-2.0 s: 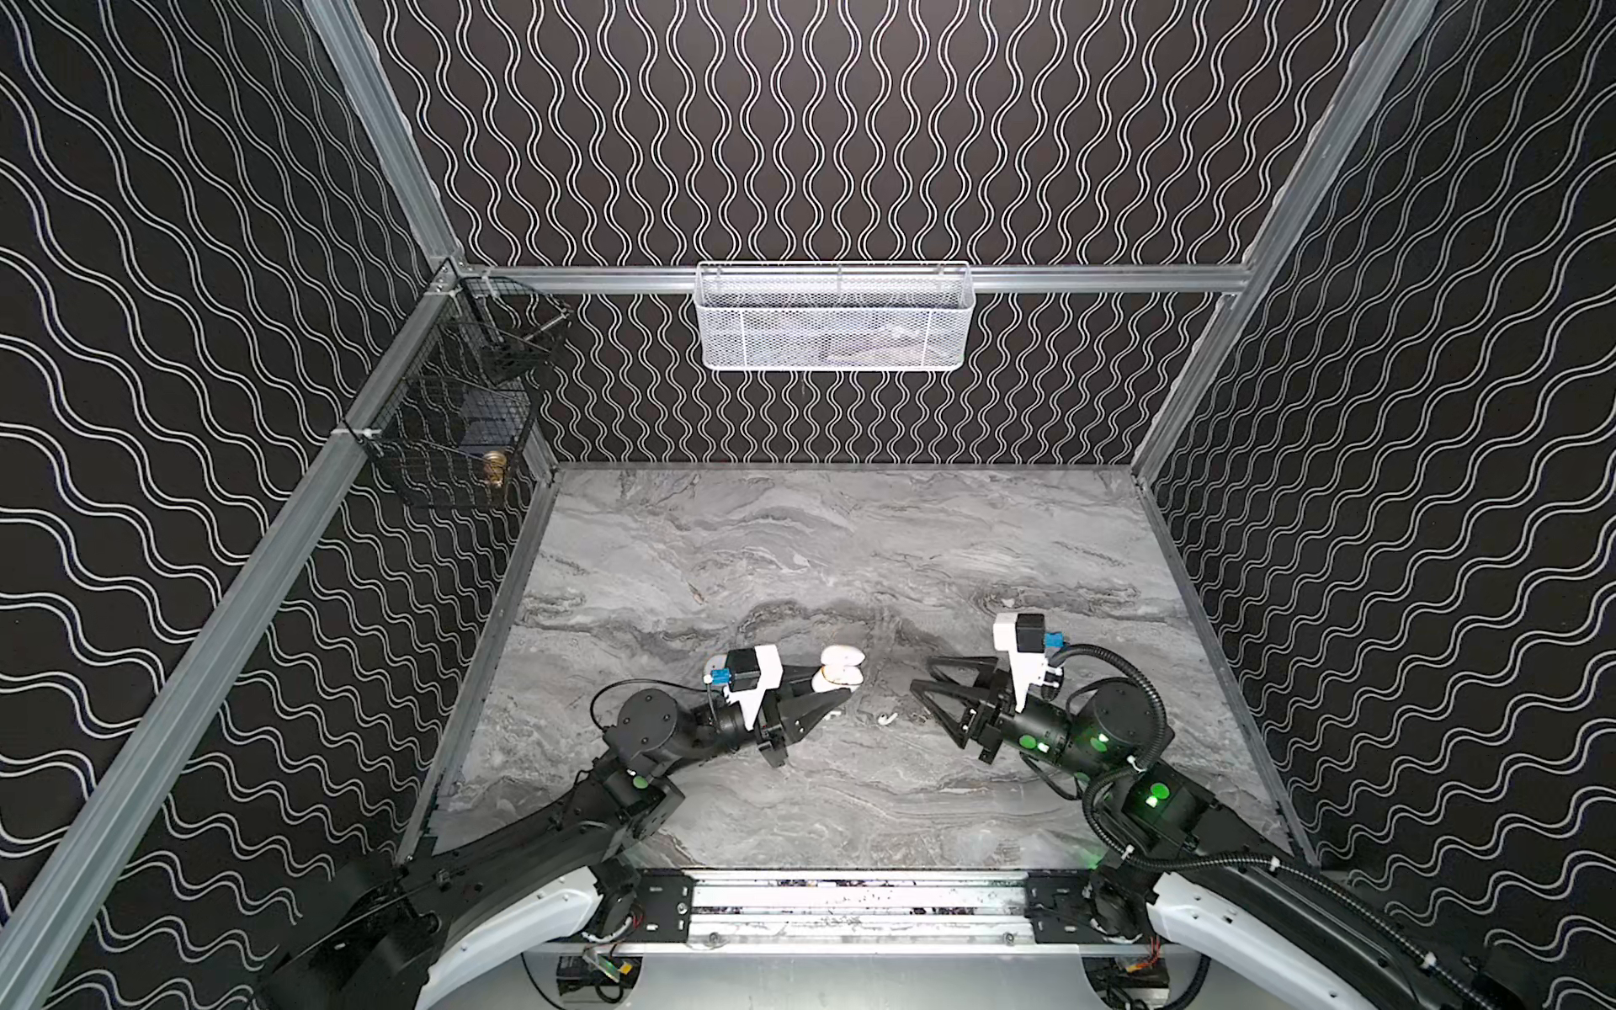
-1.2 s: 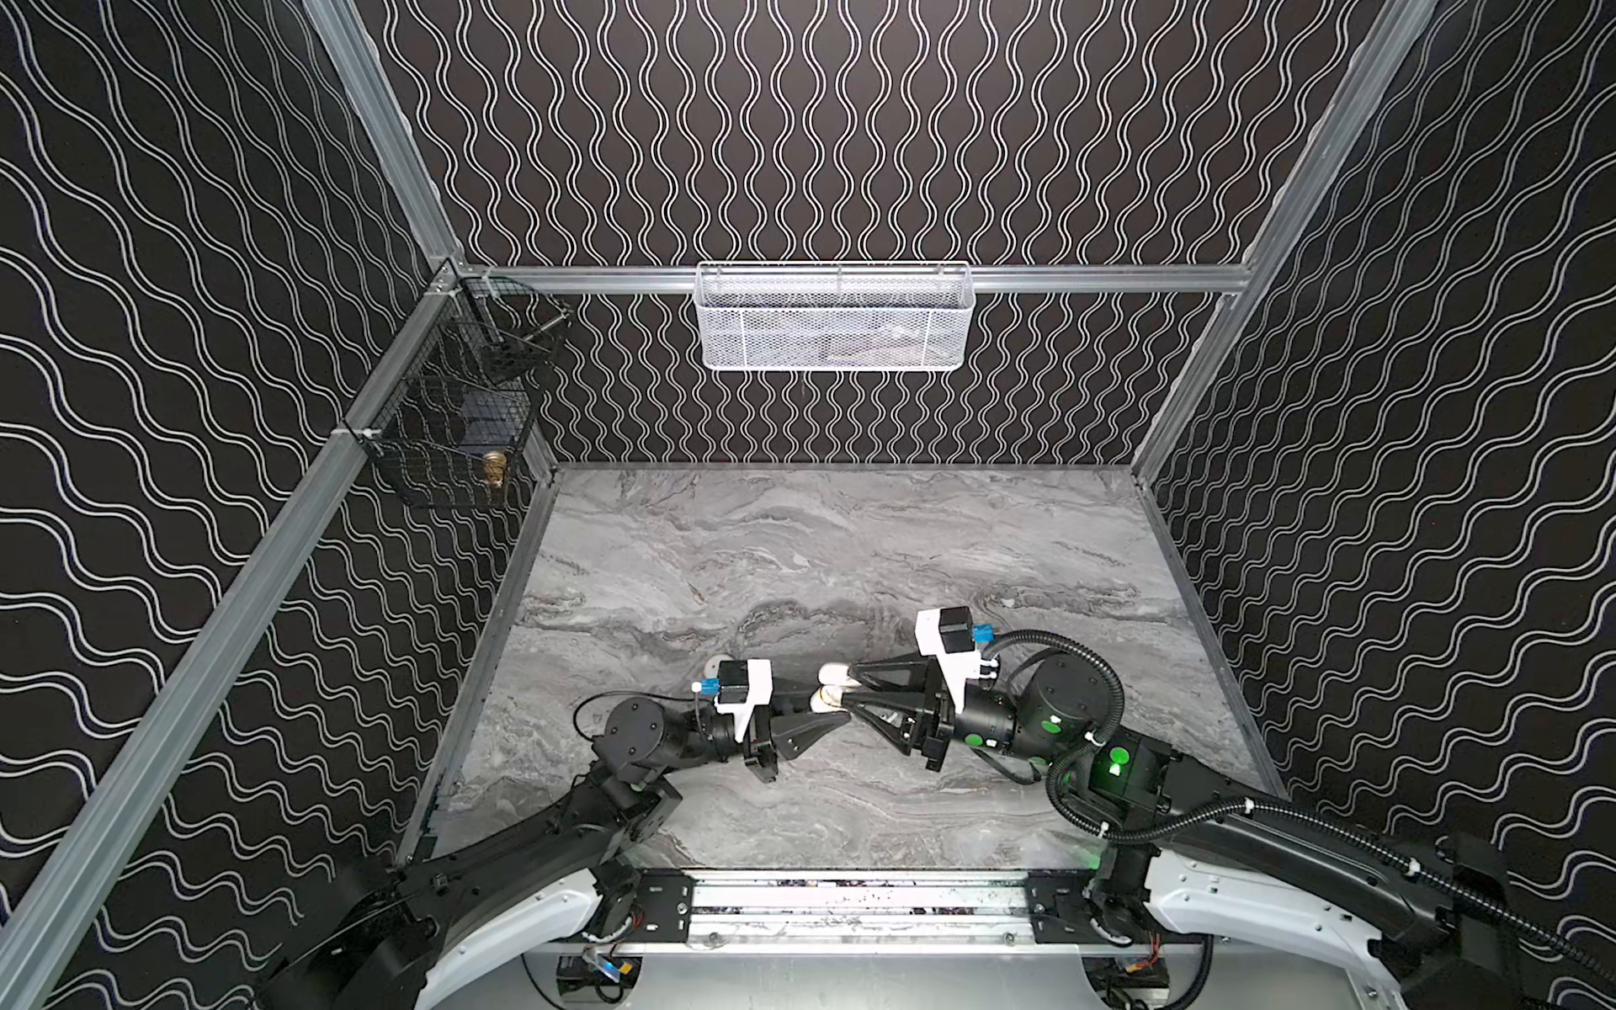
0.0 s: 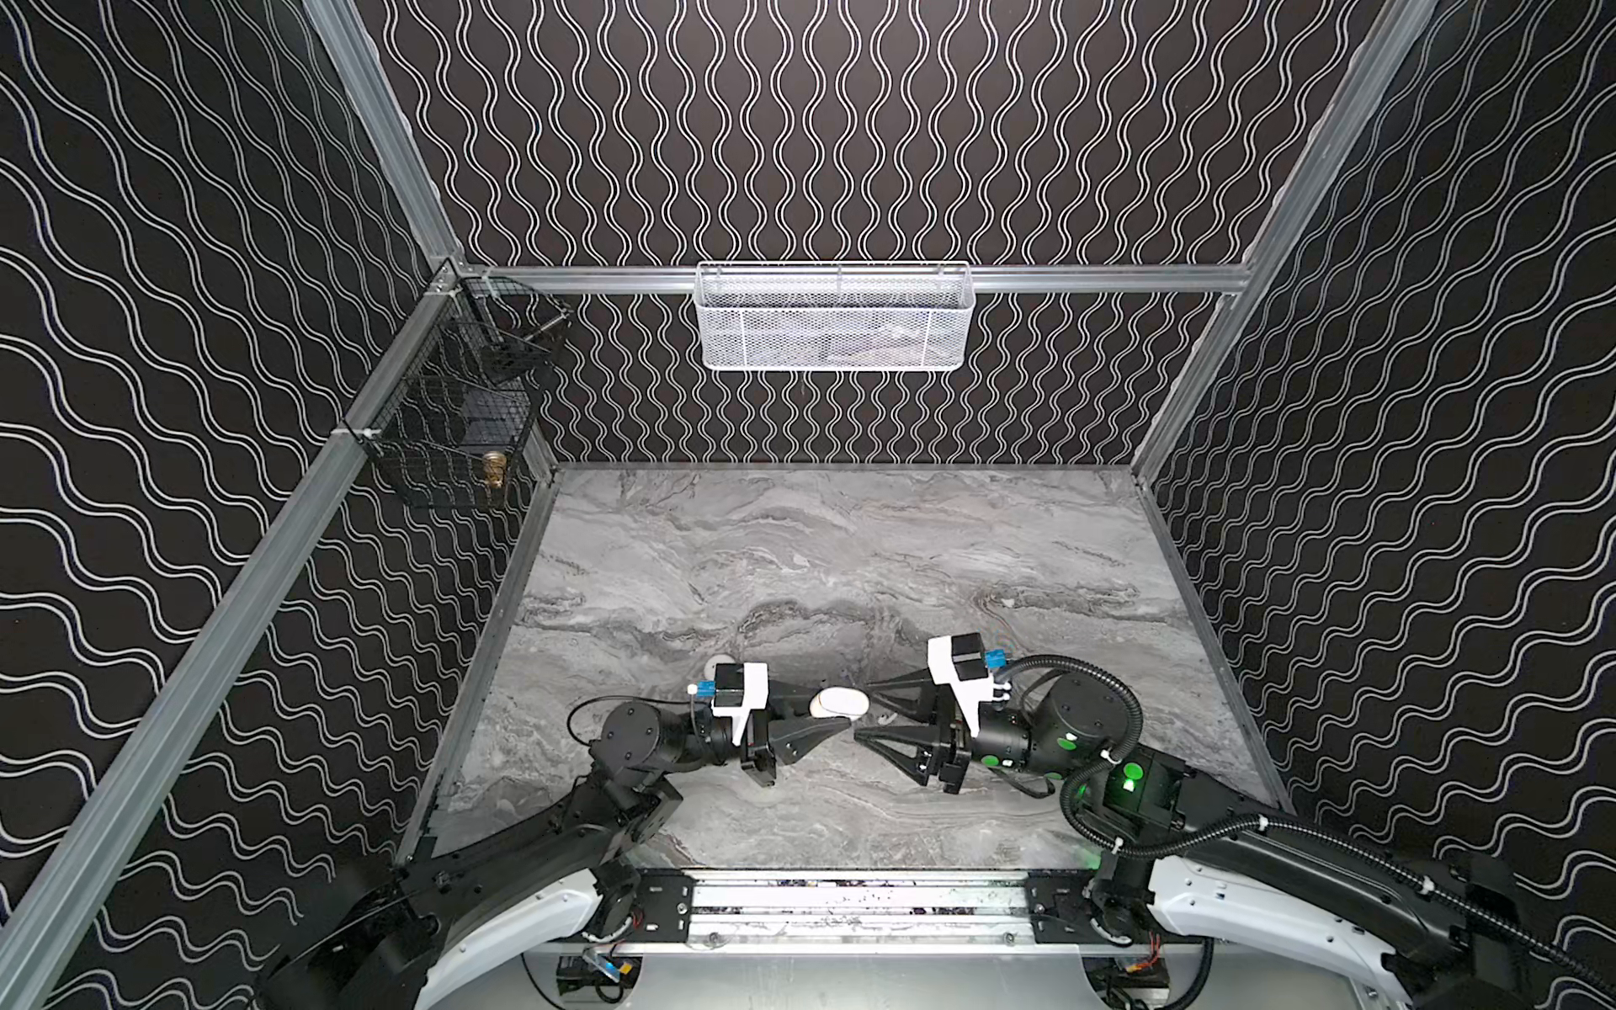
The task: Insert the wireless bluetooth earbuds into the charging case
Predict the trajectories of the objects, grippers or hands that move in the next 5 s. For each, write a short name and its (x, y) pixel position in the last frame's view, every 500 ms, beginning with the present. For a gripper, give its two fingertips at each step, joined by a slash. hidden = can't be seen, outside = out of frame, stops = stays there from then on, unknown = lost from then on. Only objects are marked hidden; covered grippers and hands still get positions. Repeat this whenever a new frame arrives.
cream charging case: (838, 702) (836, 704) (833, 707) (846, 704) (851, 707) (853, 714) (853, 702) (835, 669) (811, 636) (794, 619) (793, 619)
robot's left gripper: (845, 701)/(847, 717) (845, 708)/(846, 725) (841, 707)/(842, 725) (850, 695)/(853, 736) (858, 703)/(860, 732) (858, 719)/(858, 725) (856, 708)/(857, 722) (857, 710)/(858, 724) (801, 634)/(805, 641) stops
robot's right gripper: (857, 734)/(861, 693) (848, 724)/(849, 702) (844, 719)/(845, 699) (865, 710)/(869, 693) (861, 717)/(865, 700) (865, 723)/(869, 705) (865, 701)/(877, 670) (873, 655)/(899, 624) (941, 635)/(981, 634) (903, 684)/(939, 684) (902, 697)/(933, 694)

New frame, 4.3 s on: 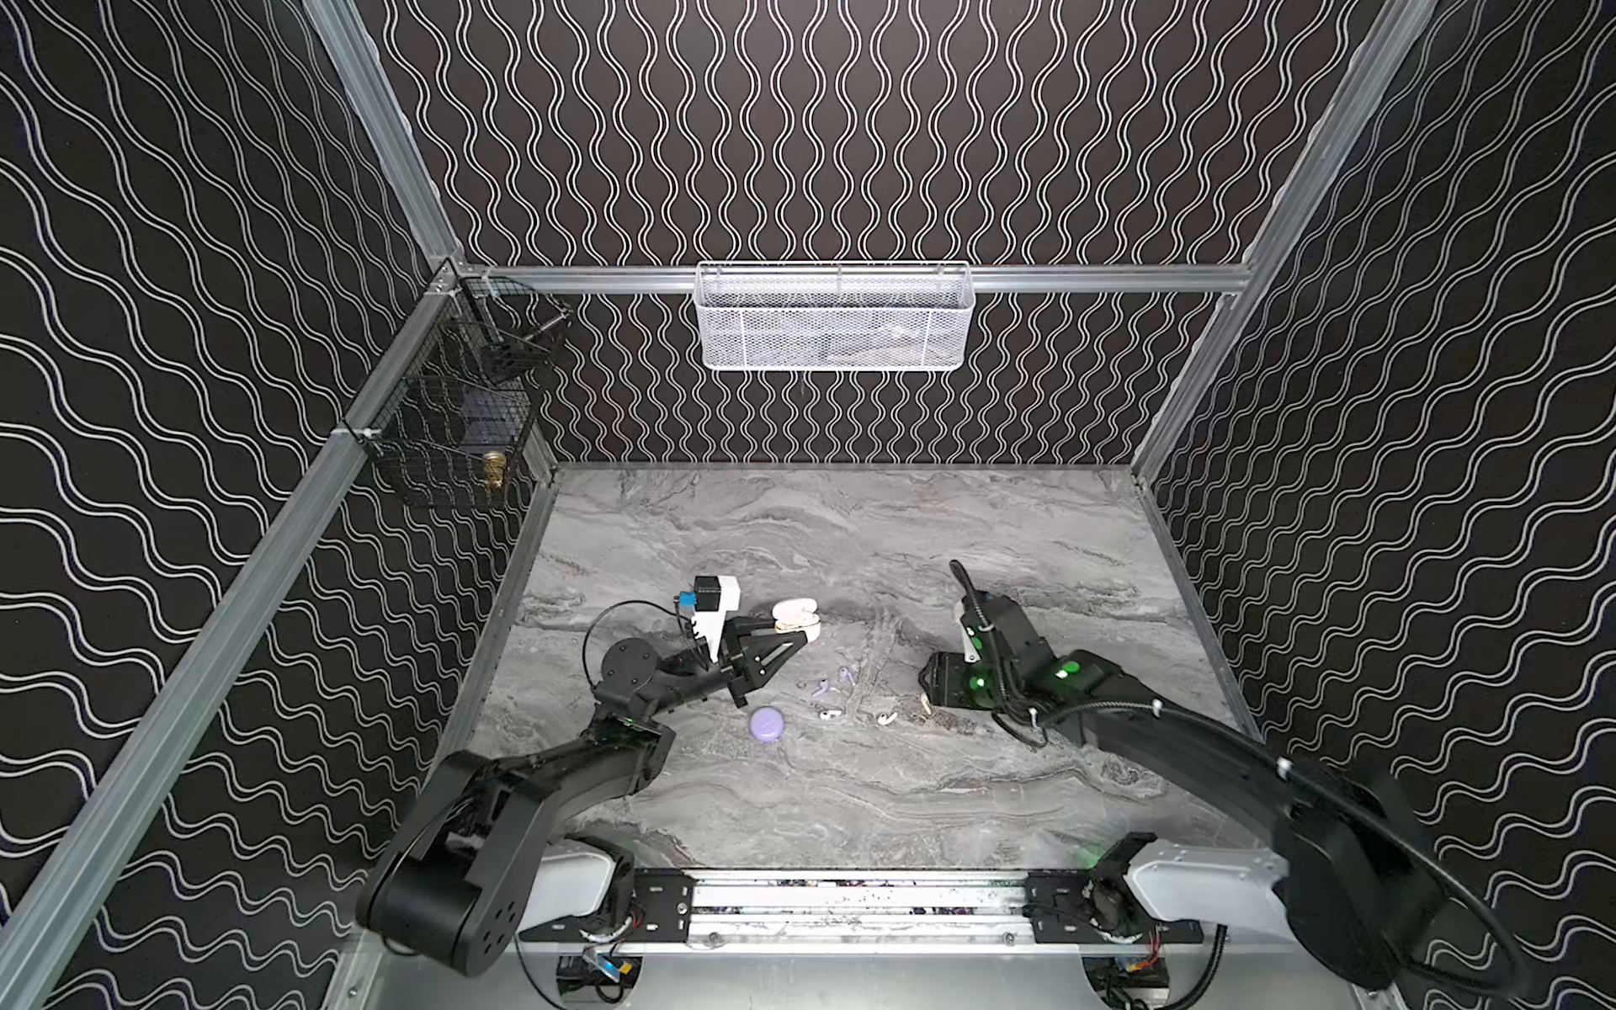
robot's right gripper: (919, 677)/(957, 677) (900, 692)/(934, 691) (907, 691)/(930, 688) (917, 697)/(936, 694) (929, 706)/(947, 704) (923, 713)/(941, 711) (920, 703)/(941, 701) (920, 709)/(946, 706) (926, 705)/(947, 702) (932, 703)/(945, 701) (933, 693)/(942, 692)

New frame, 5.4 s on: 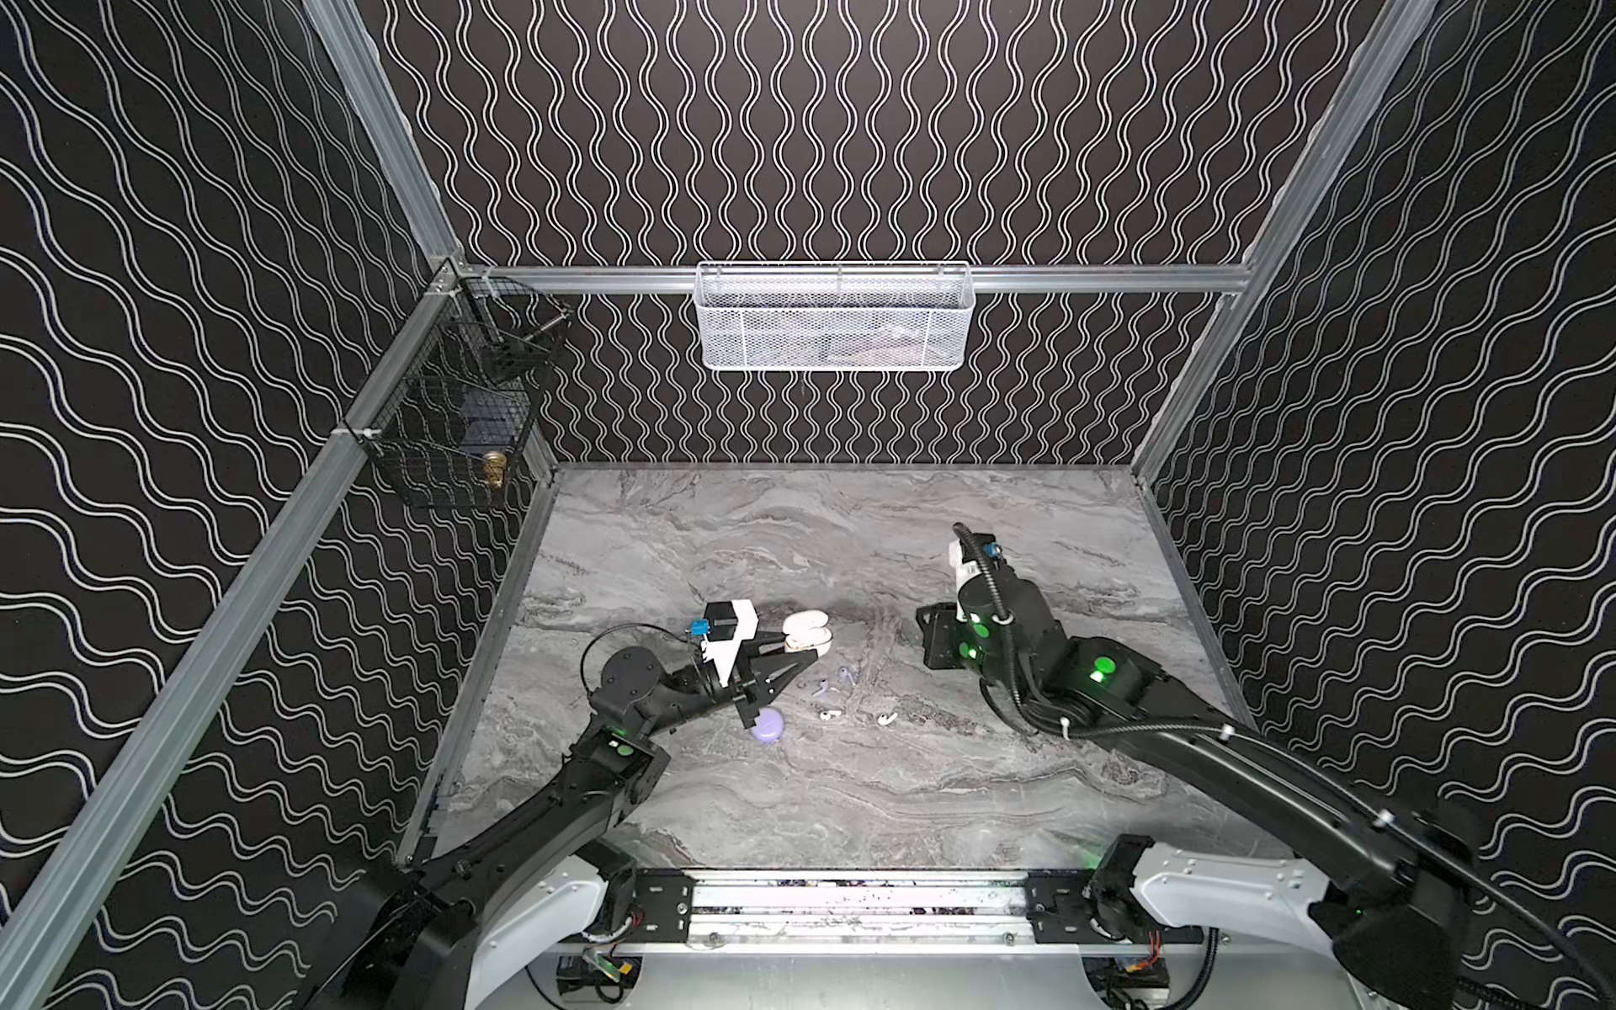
cream charging case: (805, 631) (806, 623) (811, 618) (811, 621) (810, 624) (805, 624) (800, 624) (802, 628) (830, 658) (845, 673) (841, 669)
cream earbud: hidden (854, 607) (800, 629) hidden hidden hidden (795, 636) (799, 640) (829, 669) hidden hidden
robot's left gripper: (809, 640)/(814, 651) (809, 626)/(815, 637) (814, 622)/(821, 633) (814, 629)/(821, 640) (814, 633)/(821, 645) (809, 633)/(816, 644) (804, 635)/(812, 646) (805, 634)/(812, 645) (832, 663)/(837, 677) (849, 682)/(852, 696) (841, 671)/(846, 685)
robot's right gripper: (917, 612)/(927, 611) (844, 610)/(855, 606) (799, 625)/(810, 618) (795, 629)/(805, 622) (792, 626)/(802, 619) (791, 626)/(801, 620) (783, 636)/(802, 623) (781, 643)/(814, 621) (875, 544)/(907, 534) (827, 614)/(849, 599) (835, 642)/(850, 629)

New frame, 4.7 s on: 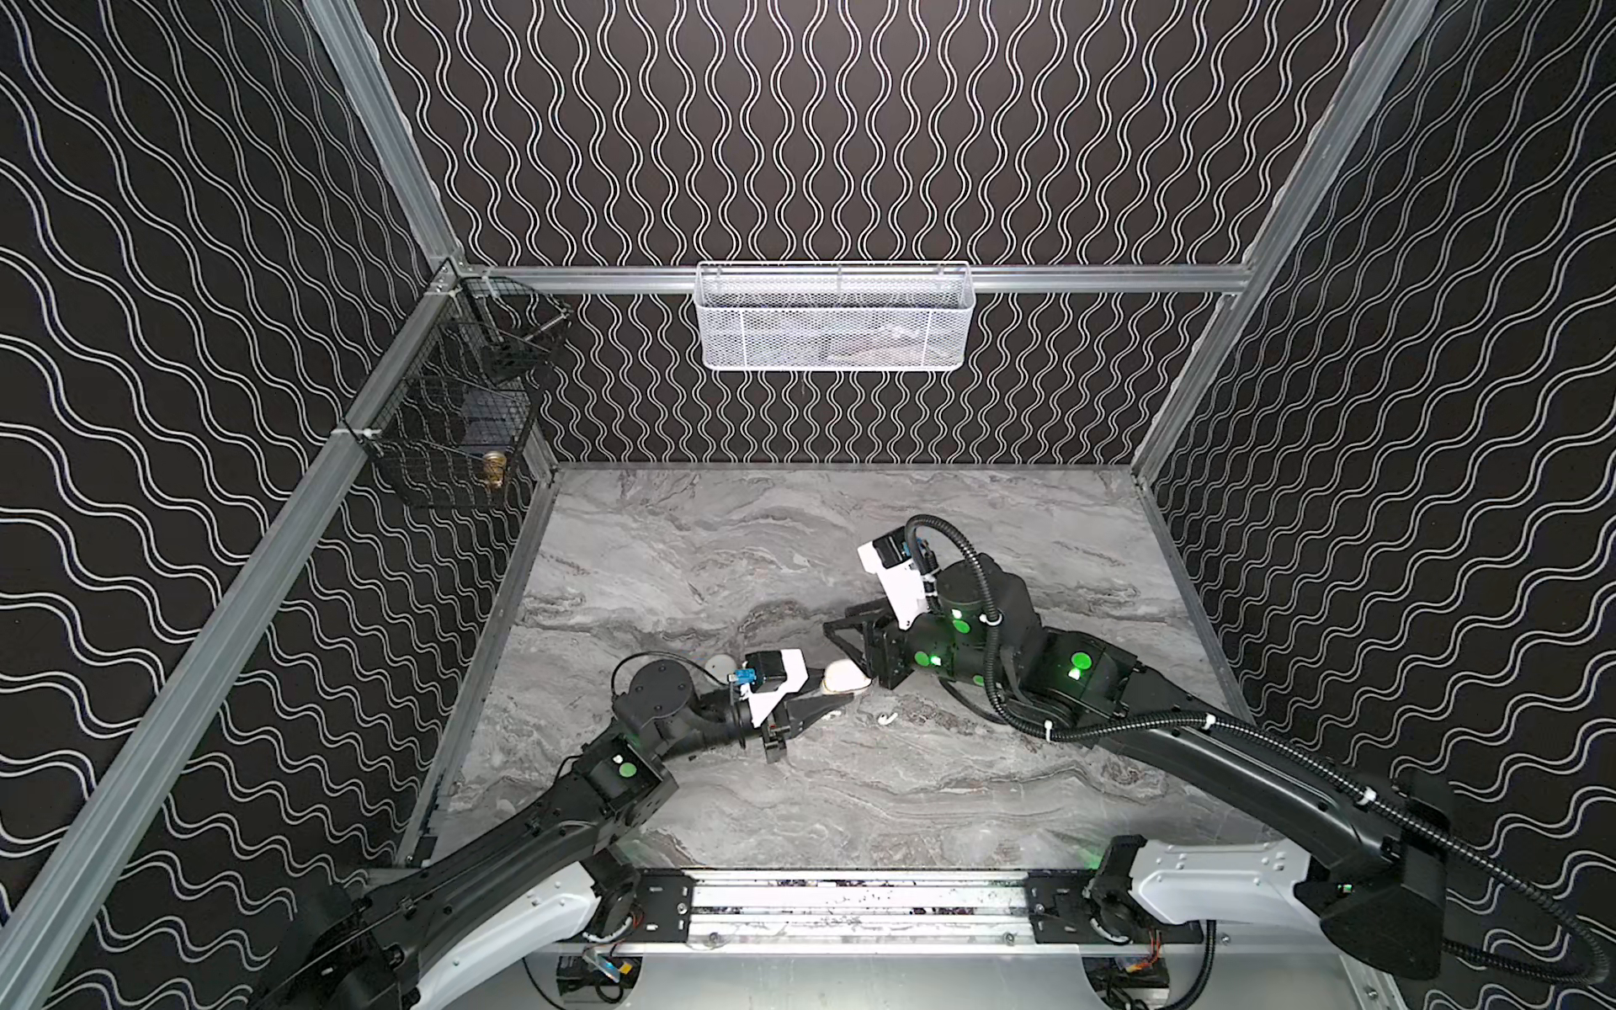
cream charging case: (846, 674) (838, 651) (838, 603) hidden hidden hidden (793, 624) stops
robot's left gripper: (845, 678)/(850, 691) (841, 645)/(847, 657) (831, 611)/(839, 614) (813, 625)/(822, 625) (781, 620)/(818, 621) (680, 606)/(737, 599) (627, 640)/(687, 623) stops
robot's right gripper: (825, 630)/(844, 614) (865, 636)/(885, 624) (943, 626)/(983, 620) (914, 640)/(958, 632) (879, 658)/(929, 635) (787, 685)/(832, 657) (752, 720)/(796, 689) (763, 740)/(804, 707) (790, 722)/(830, 697) (781, 717)/(826, 687) (760, 715)/(802, 687)

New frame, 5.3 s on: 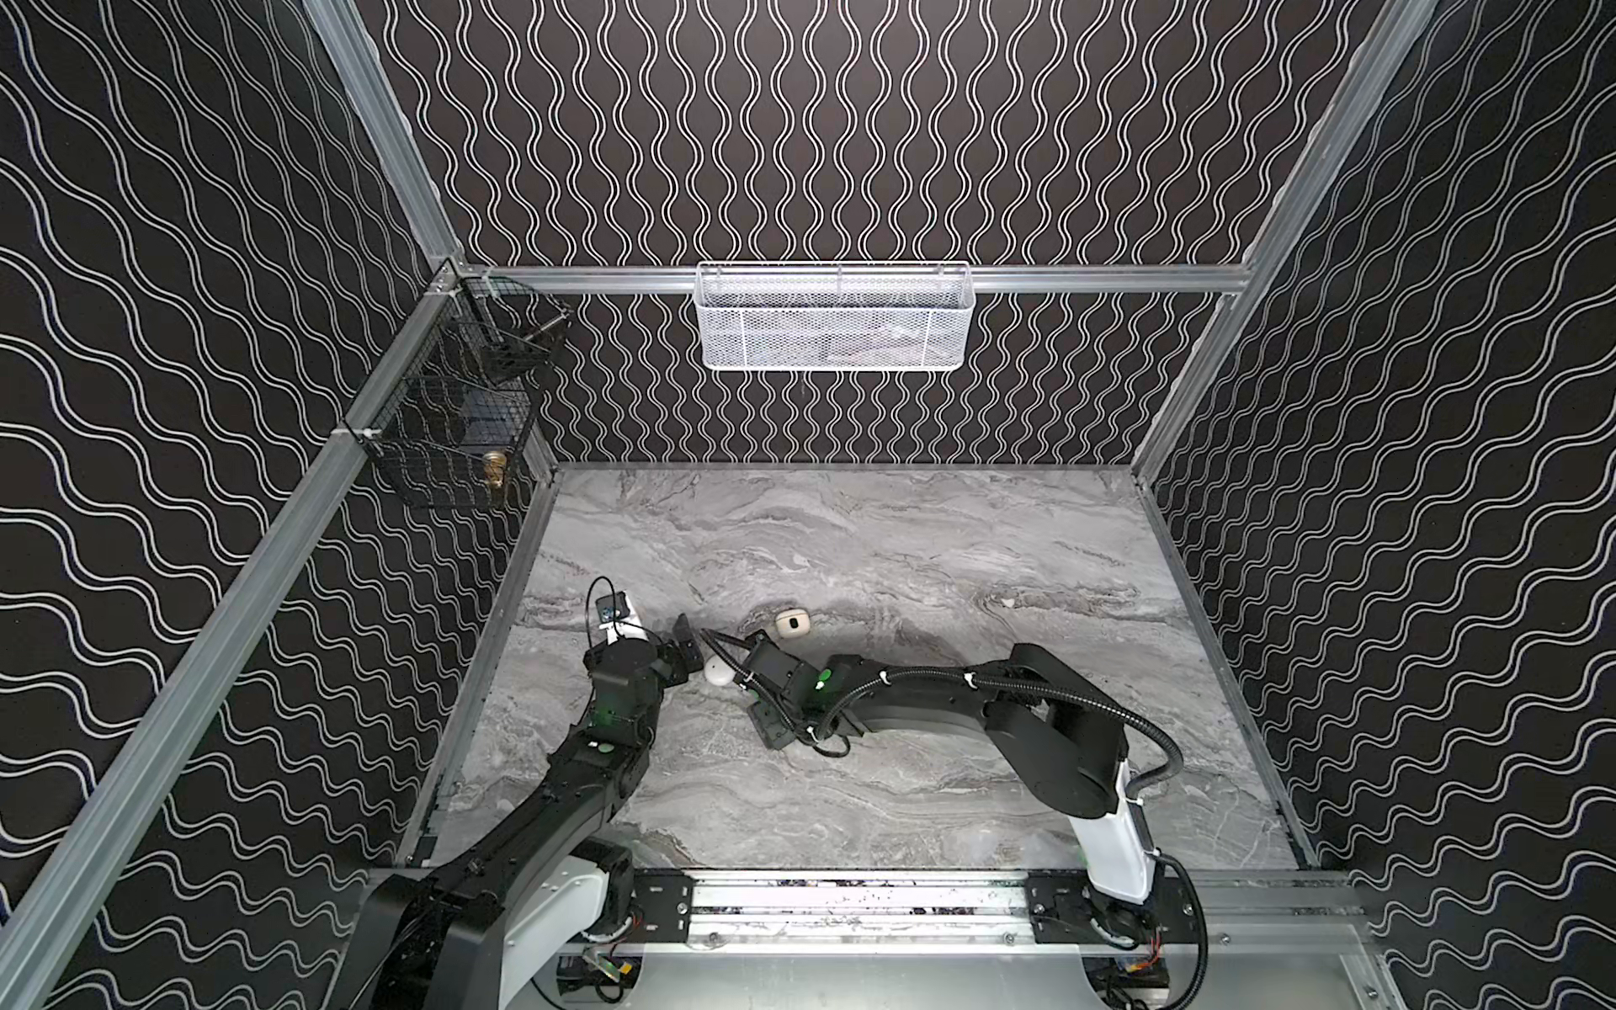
purple charging case: hidden hidden hidden (793, 656) (821, 614) (822, 618) stops
robot's left gripper: (623, 635)/(683, 618) (623, 634)/(683, 617) (624, 636)/(684, 619) (664, 566)/(719, 561) (749, 582)/(779, 608) (780, 603)/(793, 641) (821, 624)/(833, 654) (825, 626)/(831, 638) stops
robot's right gripper: (763, 721)/(797, 697) (764, 717)/(792, 697) (764, 713)/(789, 696) (787, 667)/(807, 641) (810, 625)/(829, 595) (817, 634)/(836, 604) stops

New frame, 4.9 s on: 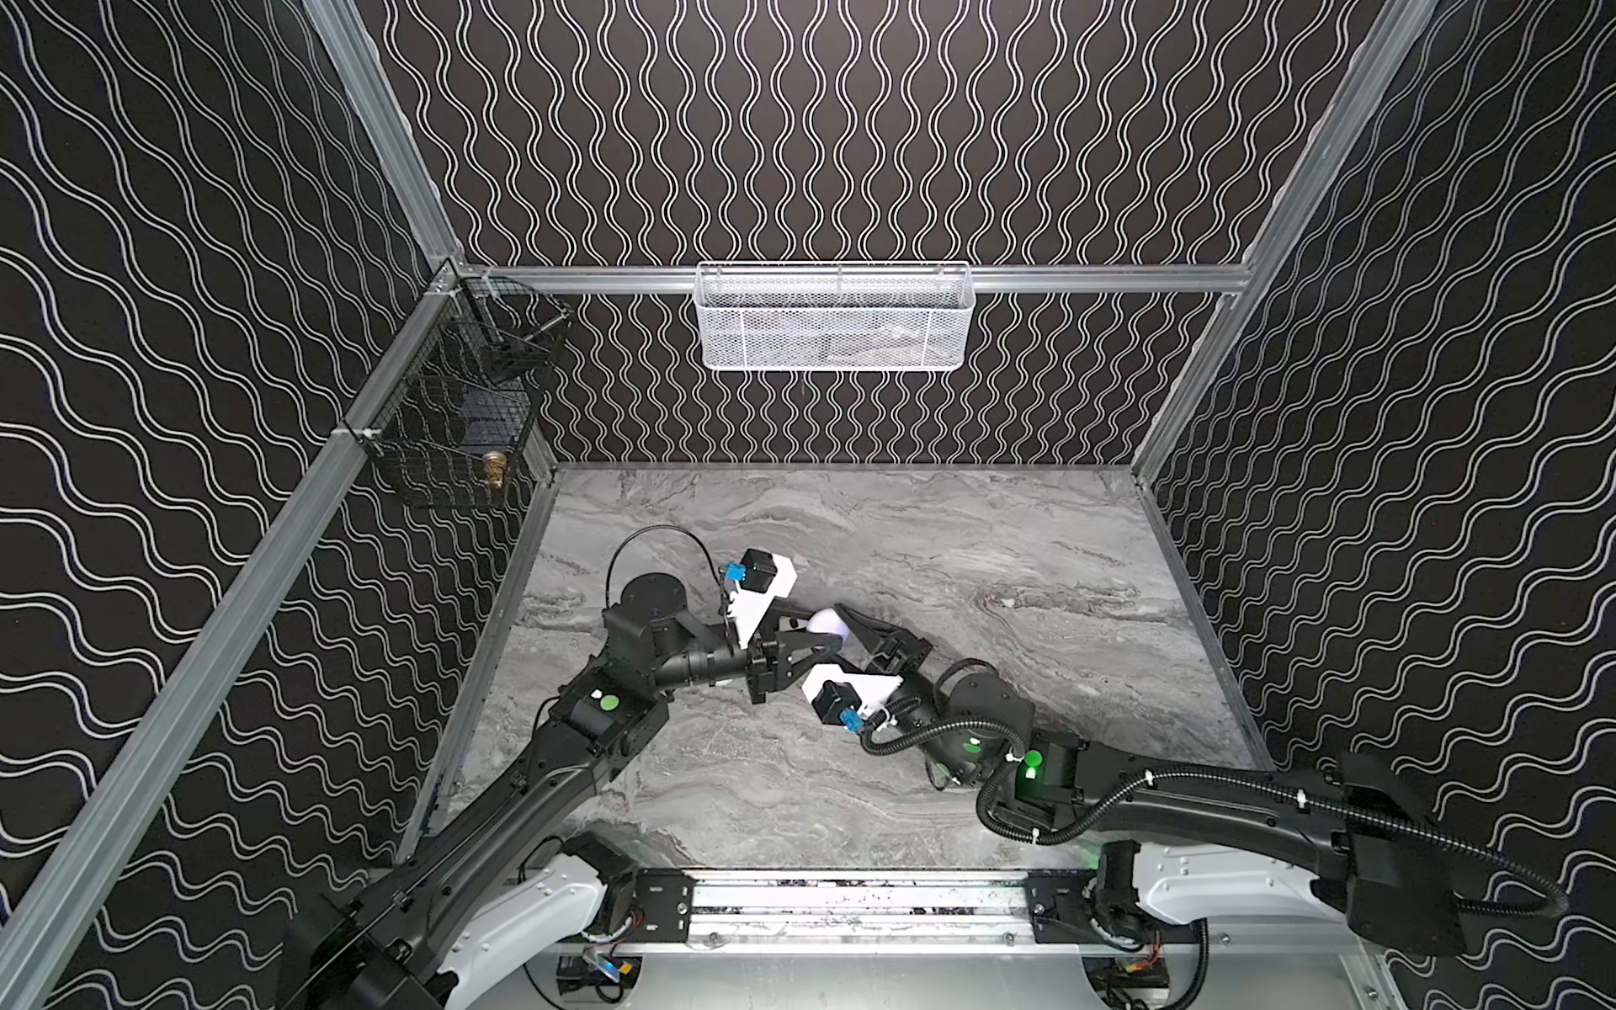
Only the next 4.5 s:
purple charging case: (826, 629) (836, 626) (834, 648) (832, 661) (828, 651) (831, 651) (788, 609) (771, 594) stops
robot's left gripper: (832, 624)/(840, 643) (844, 630)/(846, 635) (836, 650)/(840, 660) (836, 664)/(839, 676) (834, 652)/(837, 665) (834, 662)/(837, 675) (792, 616)/(796, 625) (772, 599)/(776, 606) stops
robot's right gripper: (817, 640)/(835, 609) (827, 639)/(845, 610) (860, 672)/(894, 628) (839, 682)/(867, 636) (833, 660)/(861, 619) (843, 632)/(877, 592) (938, 554)/(990, 542) (873, 619)/(911, 612) (844, 653)/(871, 646) (835, 678)/(860, 668)

